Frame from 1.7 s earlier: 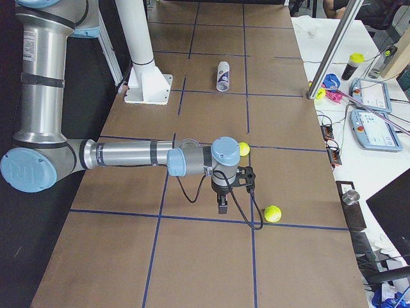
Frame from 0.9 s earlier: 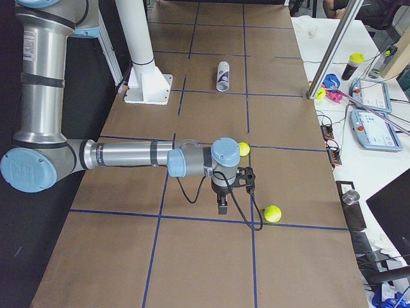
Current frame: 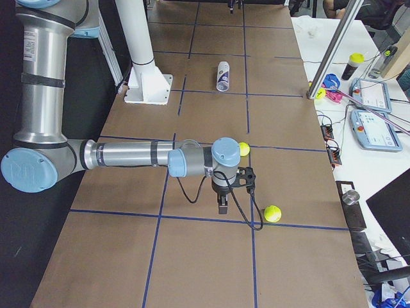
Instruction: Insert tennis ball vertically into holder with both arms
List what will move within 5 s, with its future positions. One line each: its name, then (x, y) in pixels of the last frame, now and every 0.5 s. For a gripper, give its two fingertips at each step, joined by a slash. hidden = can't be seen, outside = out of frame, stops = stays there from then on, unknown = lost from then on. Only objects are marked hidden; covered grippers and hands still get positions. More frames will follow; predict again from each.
robot's left gripper: (238, 11)/(231, 16) (236, 33)/(226, 35) (231, 55)/(218, 57) (235, 69)/(221, 71) (229, 76)/(215, 77) (229, 79)/(215, 80) (229, 82)/(215, 83) (229, 84)/(215, 85) (228, 86)/(215, 87) (229, 86)/(219, 87) (234, 78)/(224, 81)
robot's right gripper: (221, 189)/(222, 210) (221, 188)/(222, 210) (221, 188)/(222, 209) (221, 188)/(223, 209) (223, 187)/(226, 208) (222, 187)/(225, 208) (223, 186)/(226, 206) (223, 185)/(226, 206) (223, 185)/(227, 206) (224, 185)/(227, 205) (224, 182)/(228, 202)

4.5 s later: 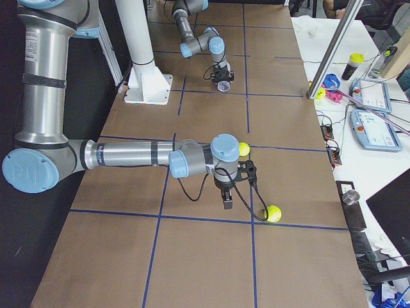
white tennis ball can: (223, 78) (228, 72) (232, 65) (229, 68) (225, 73) (222, 76) stops
yellow tennis ball: (243, 149) (243, 149) (243, 149) (243, 149) (243, 149) (243, 149) (243, 149) (243, 149) (243, 148) (243, 148) (244, 126)
robot's left gripper: (229, 86)/(219, 87) (235, 78)/(224, 81) (241, 64)/(231, 69) (239, 66)/(230, 70) (234, 68)/(226, 73) (231, 71)/(222, 75) (230, 72)/(221, 76) stops
robot's right gripper: (224, 185)/(227, 205) (224, 182)/(228, 202) (227, 173)/(232, 193) (236, 154)/(241, 173) (243, 138)/(246, 156) (244, 137)/(248, 153) (245, 138)/(249, 153) (241, 138)/(245, 152) (241, 142)/(245, 155) (241, 145)/(244, 155) (243, 126)/(246, 135)

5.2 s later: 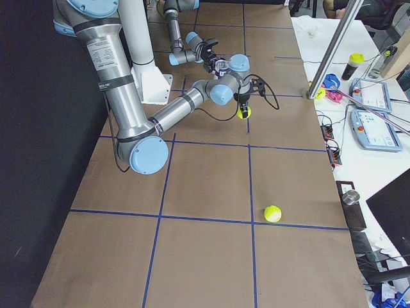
yellow tennis ball: (244, 112) (239, 72) (232, 65) (226, 60) hidden hidden hidden hidden hidden hidden hidden
robot's right gripper: (242, 107)/(244, 117) (237, 66)/(237, 77) (231, 51)/(230, 62) (225, 53)/(224, 63) (222, 53)/(221, 63) (219, 51)/(219, 64) (223, 56)/(223, 70) (243, 95)/(245, 108) (262, 145)/(267, 160) (269, 181)/(277, 198) (271, 198)/(279, 215)

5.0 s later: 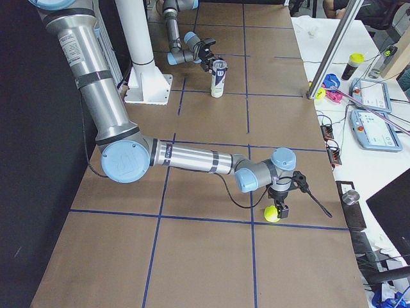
yellow tennis ball: (272, 214) (272, 214) (272, 214) (273, 214) (280, 187) (268, 143) (253, 96) (241, 66) (231, 61) (221, 56) hidden
robot's right gripper: (271, 198)/(279, 216) (269, 202)/(278, 219) (267, 206)/(276, 221) (269, 209)/(277, 221) (276, 185)/(284, 196) (271, 135)/(274, 147) (255, 83)/(253, 95) (238, 53)/(234, 64) (225, 49)/(222, 59) (222, 51)/(219, 62) (222, 50)/(218, 64)

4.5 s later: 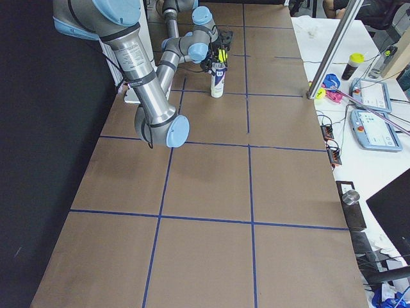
robot's left gripper: (226, 72)/(215, 76) (226, 72)/(215, 76) (226, 72)/(215, 76) (226, 67)/(215, 71) (232, 52)/(221, 56) (246, 43)/(237, 47) (260, 40)/(254, 46) (264, 24)/(260, 28) (258, 8)/(255, 13) outside/(245, 3) outside
robot's right gripper: (222, 51)/(219, 62) (222, 50)/(218, 64) (223, 49)/(219, 63) (234, 55)/(230, 70) (247, 69)/(244, 84) (249, 89)/(248, 105) (254, 111)/(256, 128) (259, 141)/(263, 160) (260, 170)/(266, 191) (258, 187)/(263, 209) (251, 199)/(255, 221)

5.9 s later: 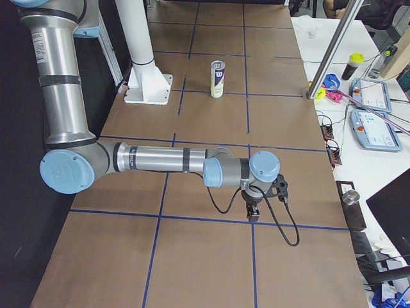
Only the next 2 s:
robot's right gripper: (244, 194)/(248, 216) (234, 188)/(238, 210) (230, 191)/(233, 213) stops

